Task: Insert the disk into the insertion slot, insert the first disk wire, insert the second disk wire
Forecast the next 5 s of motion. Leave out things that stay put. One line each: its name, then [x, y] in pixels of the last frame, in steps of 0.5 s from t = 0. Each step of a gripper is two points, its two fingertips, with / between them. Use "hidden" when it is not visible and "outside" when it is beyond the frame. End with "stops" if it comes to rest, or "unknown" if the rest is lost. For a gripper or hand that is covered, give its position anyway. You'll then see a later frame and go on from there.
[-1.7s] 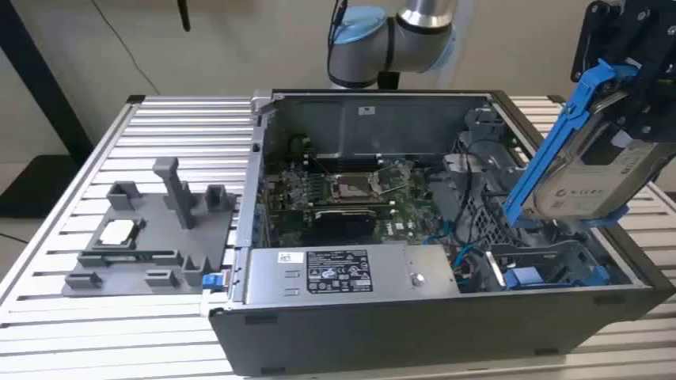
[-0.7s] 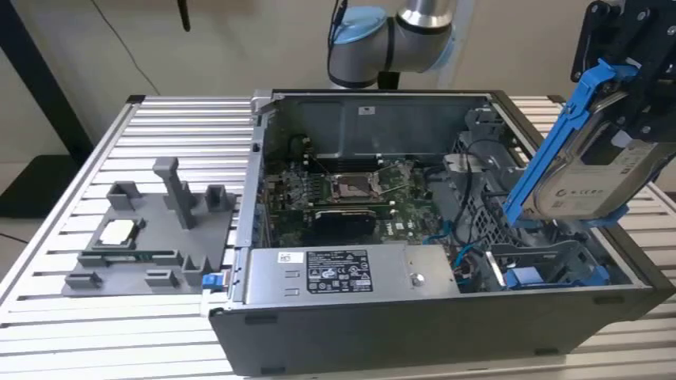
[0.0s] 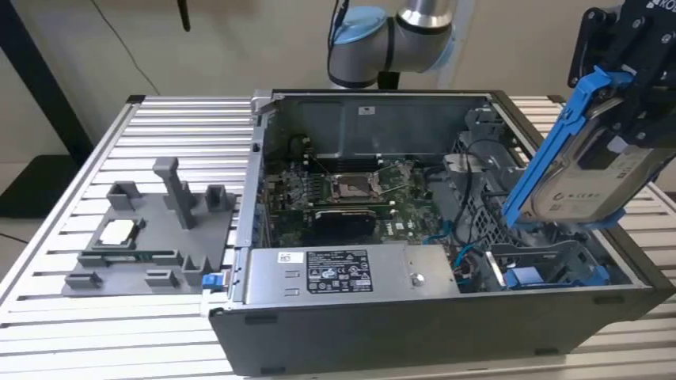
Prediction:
hard disk in blue caddy: [597, 154] [593, 159] [590, 161] [590, 161] [590, 162] [589, 163] [583, 170] [579, 176] [578, 178] stops
gripper: [575, 147]/[591, 164] [571, 153]/[587, 170] [569, 155]/[585, 172] [569, 155]/[585, 172] [569, 155]/[585, 172] [568, 157]/[584, 174] [564, 164]/[579, 181] [561, 169]/[575, 186] [560, 171]/[574, 188] stops

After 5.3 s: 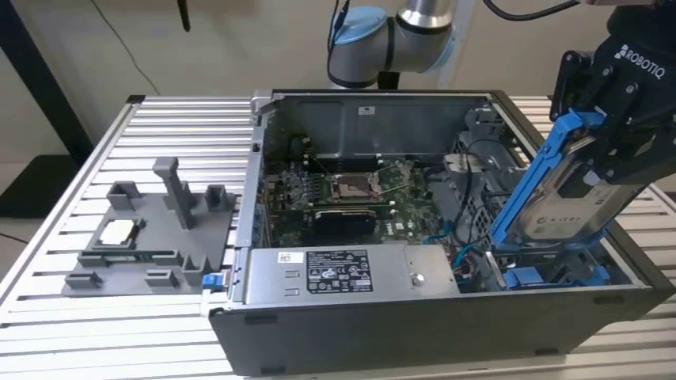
hard disk in blue caddy: [574, 184] [573, 184] [571, 187] [569, 190] [568, 193] [567, 196] [566, 199] [565, 202] [563, 207] [561, 212] [559, 217]
gripper: [557, 175]/[571, 193] [556, 176]/[570, 194] [555, 178]/[569, 195] [553, 181]/[566, 199] [551, 184]/[564, 202] [549, 187]/[563, 204] [547, 191]/[560, 208] [553, 193]/[566, 210] [556, 196]/[569, 214] [555, 201]/[568, 218] [552, 206]/[565, 224]

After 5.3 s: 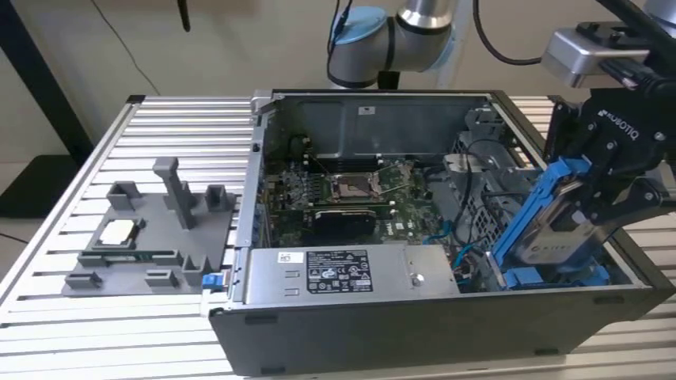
hard disk in blue caddy: [558, 220] [552, 232] [547, 244] [541, 257] [536, 269] stops
gripper: [550, 210]/[562, 227] [546, 216]/[558, 233] [545, 217]/[557, 235] [544, 213]/[560, 237] [547, 204]/[566, 232] [545, 198]/[565, 225] [539, 190]/[558, 216] [533, 183]/[551, 208] [529, 178]/[546, 202] [525, 173]/[541, 196] [523, 173]/[540, 196]

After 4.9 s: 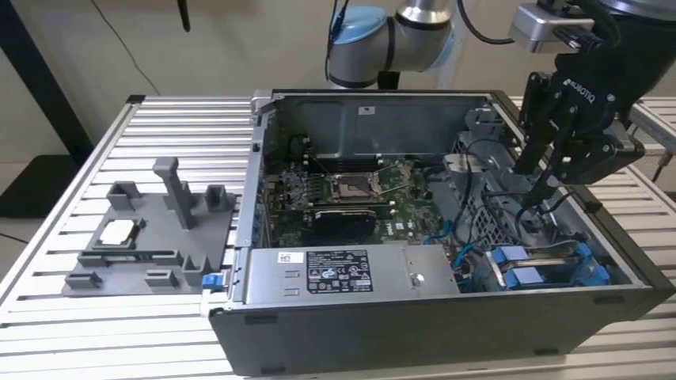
gripper: [523, 173]/[539, 196] [525, 178]/[542, 201] [520, 183]/[536, 207] [522, 185]/[538, 209] [523, 186]/[539, 210] [525, 189]/[541, 214] [525, 190]/[541, 214] [526, 193]/[539, 212] [529, 197]/[536, 208] stops

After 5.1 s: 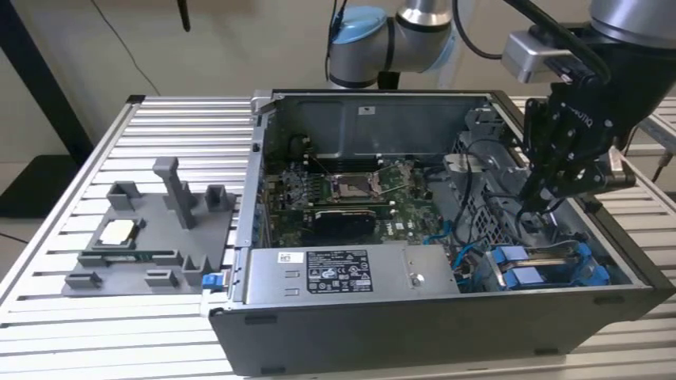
gripper: [530, 200]/[534, 206] [529, 202]/[533, 208] [529, 203]/[533, 209] [528, 204]/[532, 210] [528, 205]/[532, 211] [527, 206]/[531, 212] [527, 206]/[531, 213] [526, 208]/[530, 214] [526, 208]/[530, 215] [526, 208]/[530, 215] [528, 214]/[532, 221]

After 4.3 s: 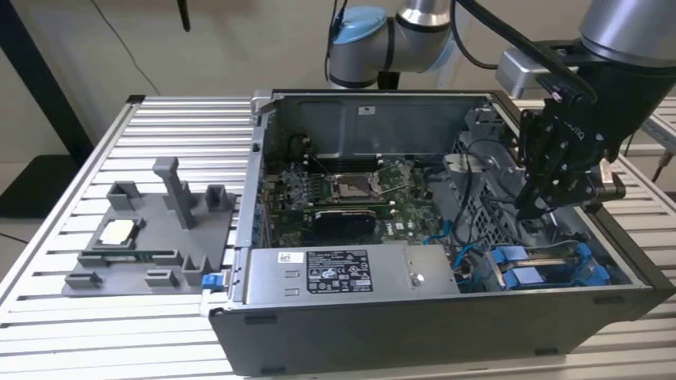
gripper: [526, 208]/[530, 215] [526, 211]/[530, 217] [530, 219]/[534, 225] [537, 223]/[541, 230] [547, 228]/[552, 235] [557, 232]/[562, 239] [560, 236]/[564, 243] stops

